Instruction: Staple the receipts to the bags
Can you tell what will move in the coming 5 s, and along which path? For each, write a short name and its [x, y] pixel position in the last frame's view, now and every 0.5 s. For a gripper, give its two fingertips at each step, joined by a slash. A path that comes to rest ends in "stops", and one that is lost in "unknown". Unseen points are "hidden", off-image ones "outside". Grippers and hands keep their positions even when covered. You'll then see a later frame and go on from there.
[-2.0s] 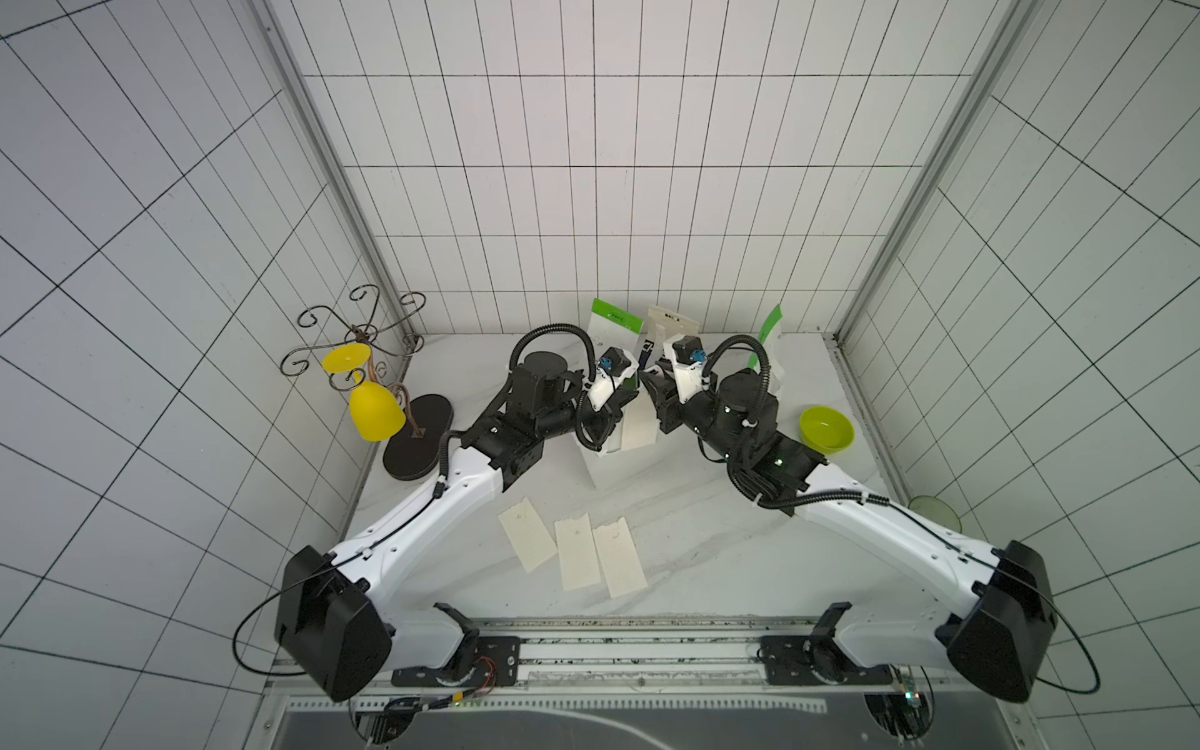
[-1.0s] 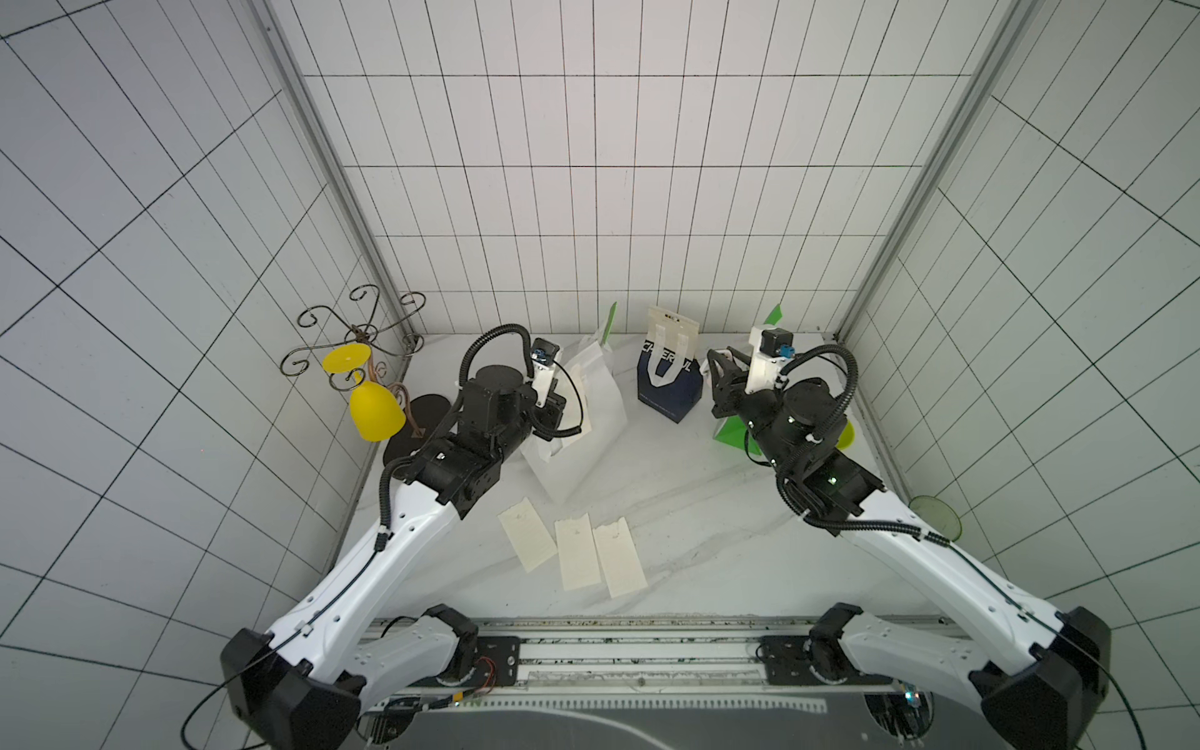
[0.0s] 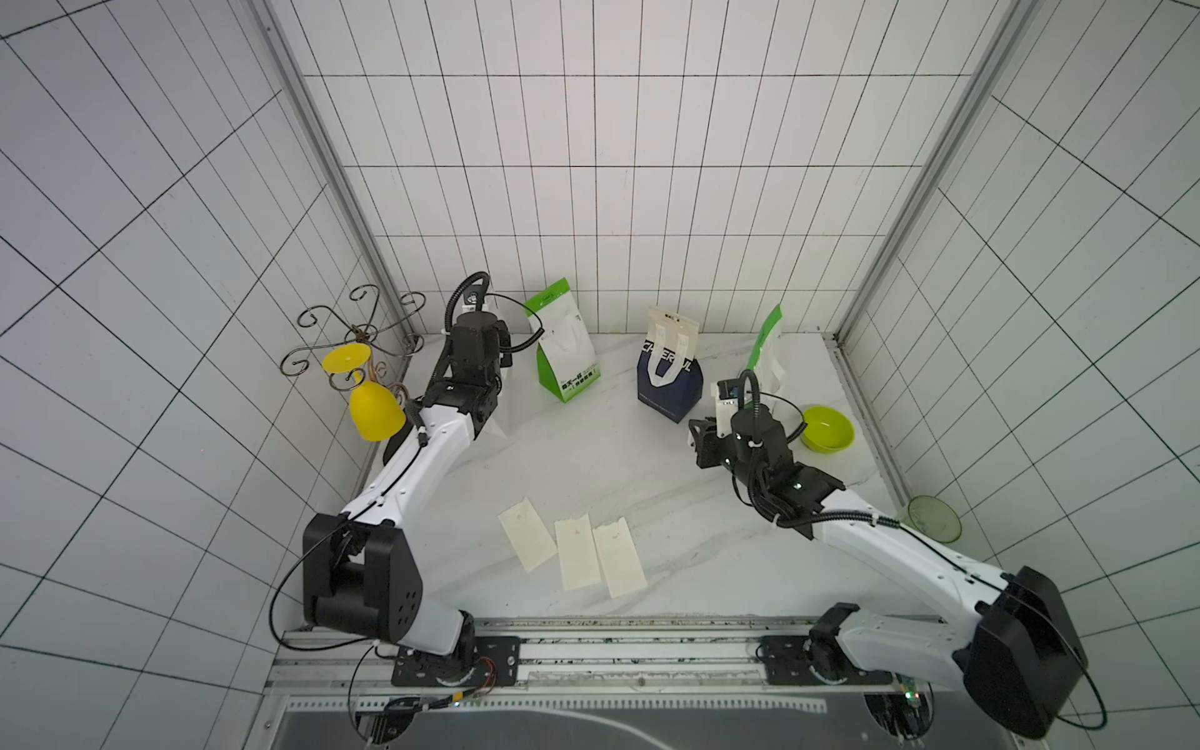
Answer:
green and white bag: [563, 343] [561, 343] [561, 343] [561, 343] [561, 343] [561, 343] [561, 343] [562, 343] [570, 343] [576, 339] [628, 424]
robot's left gripper: [479, 330]/[480, 330] [470, 334]/[477, 333] [444, 335]/[490, 325] [431, 298]/[484, 285] [468, 301]/[518, 295] [499, 289]/[545, 292] [515, 272]/[552, 282] [530, 298]/[557, 307] [554, 303]/[556, 303] [559, 304]/[561, 305] [614, 381]/[614, 382]
robot's right gripper: [692, 422]/[704, 420] [692, 440]/[704, 438] [692, 443]/[704, 442] [695, 468]/[706, 467] [711, 494]/[722, 493] [700, 481]/[728, 477] [688, 469]/[715, 464] [684, 468]/[711, 463] [684, 467]/[710, 462] [688, 459]/[715, 454] [693, 449]/[720, 444]

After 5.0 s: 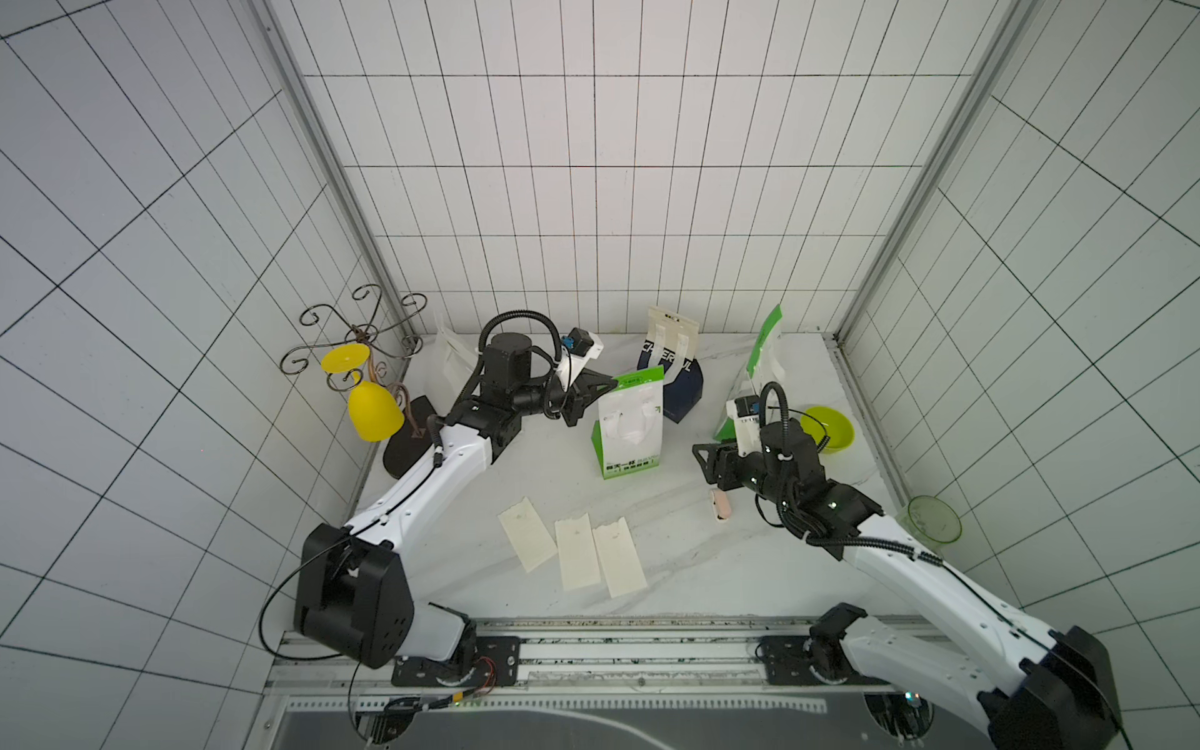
cream paper receipt: [619, 557] [619, 557] [619, 557] [619, 557] [619, 557] [620, 542] [632, 514] [647, 506] stops
robot's left gripper: [614, 381]/[614, 382] [613, 384]/[619, 394] [592, 362]/[615, 388] [530, 364]/[566, 377] [520, 373]/[555, 379] [522, 376]/[557, 382] [566, 401]/[597, 412] [601, 437]/[626, 461] [630, 473]/[640, 490] [635, 487]/[636, 488] [637, 491]/[638, 492]
robot's right gripper: [693, 449]/[720, 444] [691, 452]/[717, 447] [665, 489]/[687, 476] [631, 527]/[649, 514] [622, 533]/[636, 522] [620, 534]/[620, 534] [635, 490]/[635, 489] [657, 489]/[658, 488] [657, 484]/[657, 484] [654, 491]/[660, 473] [649, 498]/[651, 488]

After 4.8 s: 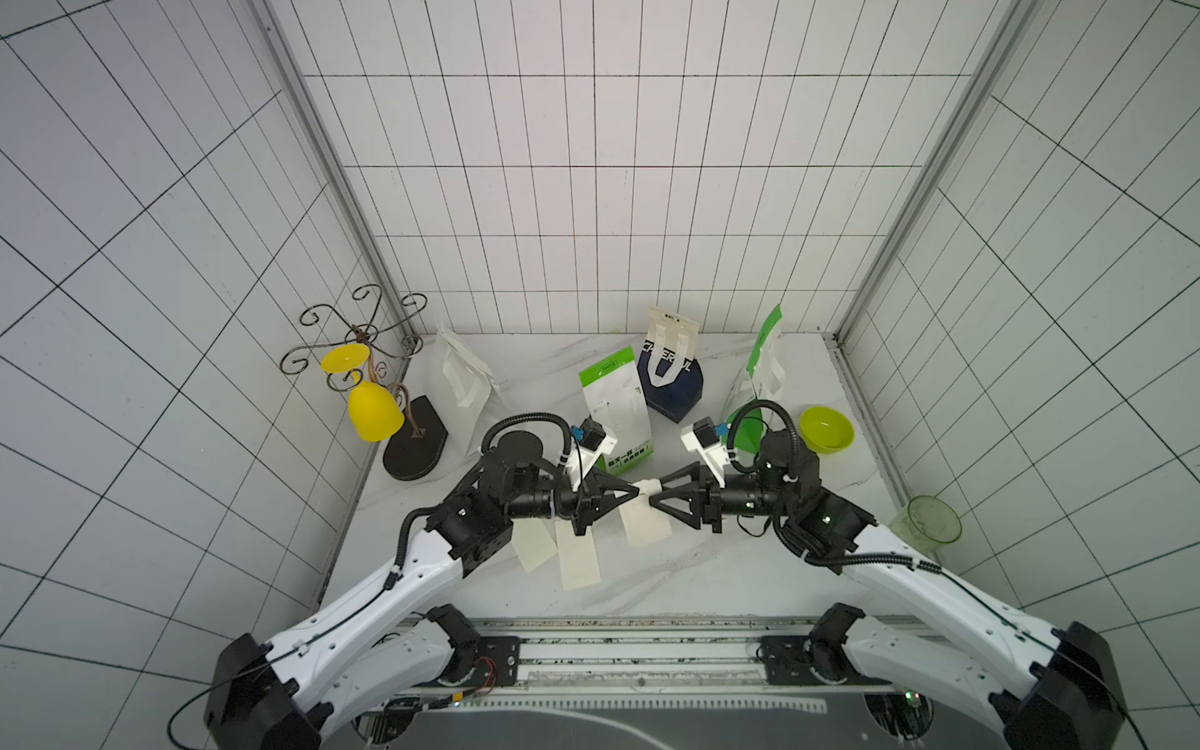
cream paper receipt: [643, 514] [647, 498] [653, 449] [639, 408] [631, 397] stops
robot's left gripper: [637, 490]/[637, 492] [631, 479]/[641, 495] [554, 338]/[586, 351] [572, 329]/[599, 340] [589, 341]/[611, 353] [595, 350]/[612, 361] [600, 356]/[612, 364] [607, 358]/[615, 364] stops
robot's right gripper: [649, 500]/[653, 486] [647, 487]/[647, 486] [658, 426]/[659, 426] [644, 383]/[645, 383] [631, 373]/[632, 373] [628, 367]/[629, 367] [627, 367]/[628, 367] [626, 359]/[627, 359] [629, 361]/[629, 361] [628, 360]/[629, 360] [643, 340]/[660, 336]

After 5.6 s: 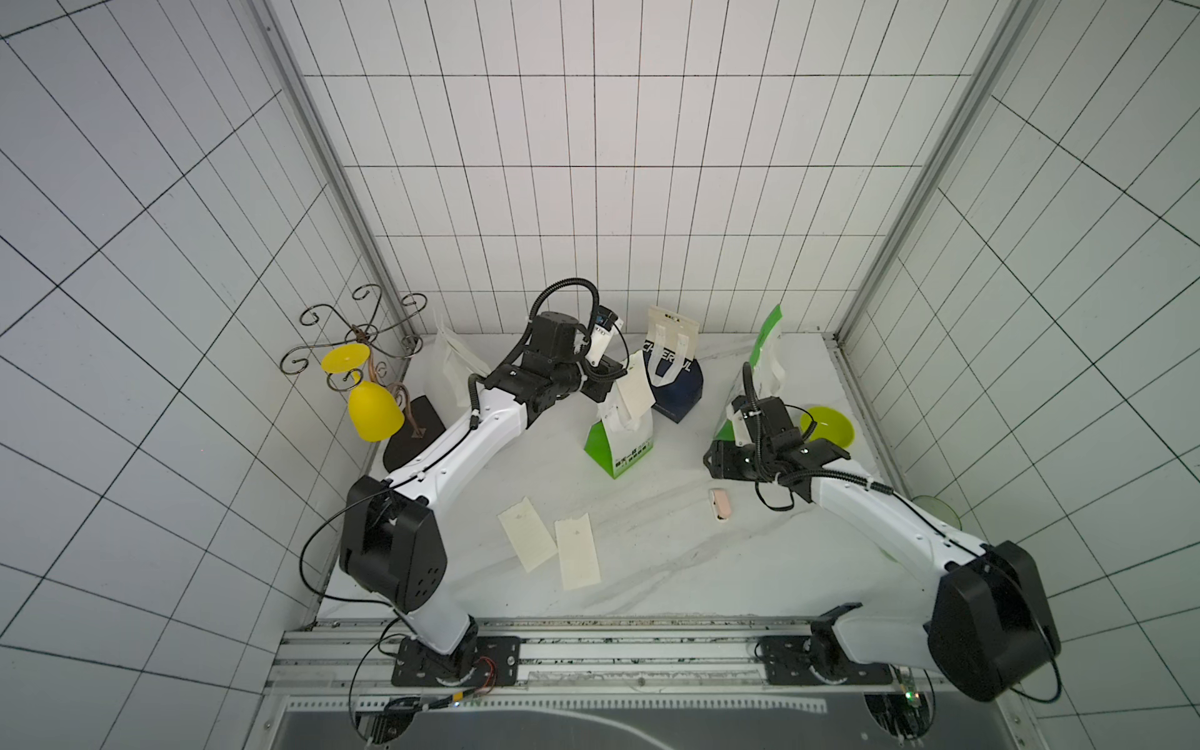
small pink stapler: [720, 504] [720, 504] [720, 504] [707, 441] [695, 378] [667, 354] [650, 354] [646, 356] [647, 353] stops
robot's right gripper: [704, 459]/[729, 460] [715, 510]/[741, 511] [713, 505]/[730, 504] [709, 492]/[721, 490] [686, 372]/[697, 370] [656, 343]/[665, 339] [638, 352]/[646, 347] stops

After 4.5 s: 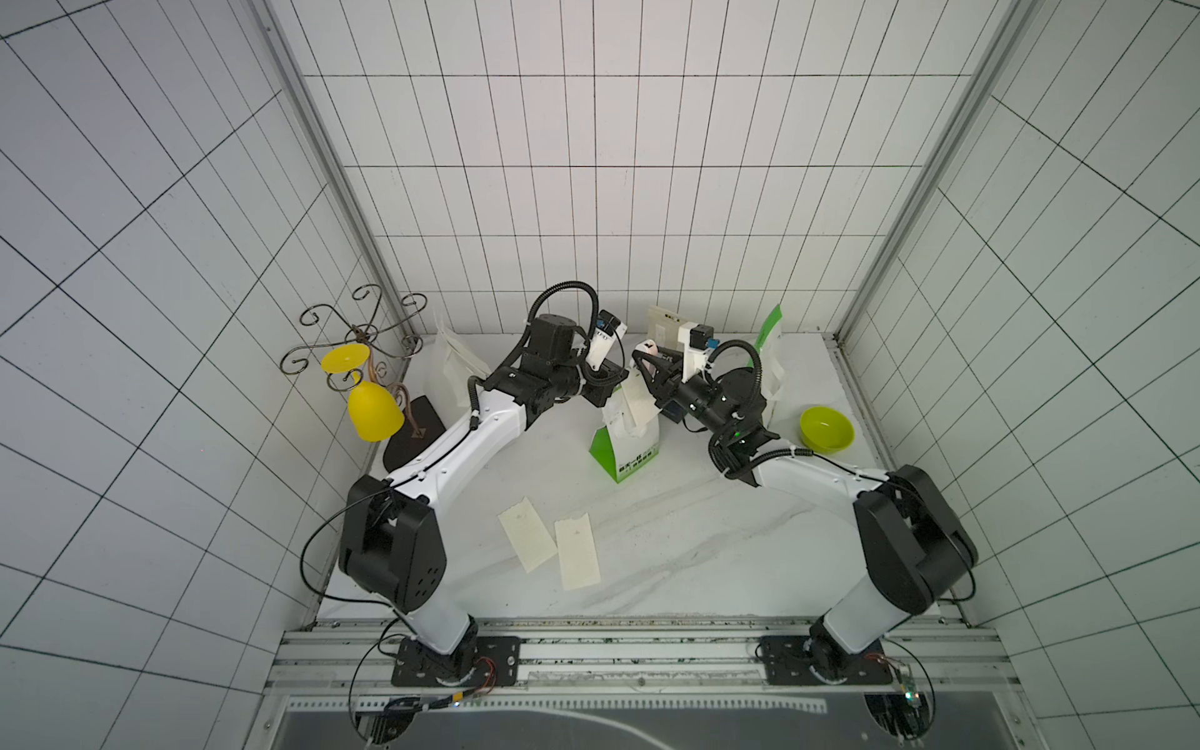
robot's right gripper: [635, 351]/[643, 346] [633, 350]/[641, 346] [632, 338]/[641, 333] [628, 345]/[636, 341] [628, 344]/[637, 340] [629, 342]/[638, 338] [626, 344]/[634, 340] [625, 346]/[634, 342] [625, 354]/[634, 350] [626, 365]/[637, 361] [624, 386]/[642, 380]

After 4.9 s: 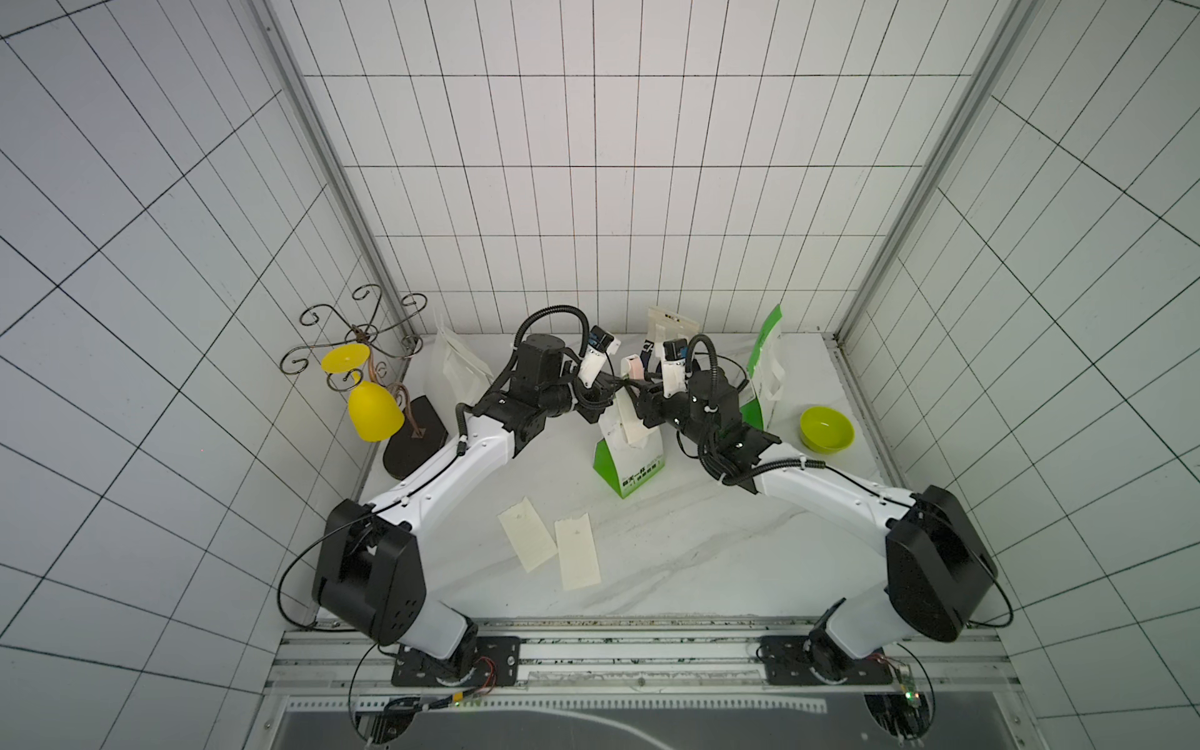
green and white bag: [628, 441] [619, 420] [624, 427] [639, 465] [644, 470] [647, 474] [651, 459] [647, 448] [639, 439] [624, 426] [584, 386]
cream paper receipt: [632, 414] [628, 407] [634, 416] [647, 456] [652, 462] [652, 465] [660, 448] [658, 435] [651, 424] [634, 409] [593, 365]
small pink stapler: [634, 369] [637, 371] [636, 388] [651, 426] [655, 432] [655, 429] [662, 414] [665, 393] [663, 377] [683, 358] [706, 372]
robot's left gripper: [622, 383]/[623, 384] [626, 379]/[627, 380] [624, 391]/[625, 393] [640, 424]/[640, 426] [646, 434]/[646, 435] [645, 432]/[645, 434] [650, 417]/[650, 419] [649, 399]/[650, 401] [644, 398]/[645, 400] [626, 383]/[628, 384] [576, 329]/[577, 330]
robot's right gripper: [624, 382]/[642, 376] [624, 388]/[644, 381] [655, 403]/[682, 384] [649, 450]/[662, 419] [644, 453]/[650, 422] [644, 447]/[645, 437] [648, 426]/[660, 397] [645, 390]/[670, 370] [647, 384]/[658, 376] [671, 356]/[684, 352] [704, 366]/[717, 364]

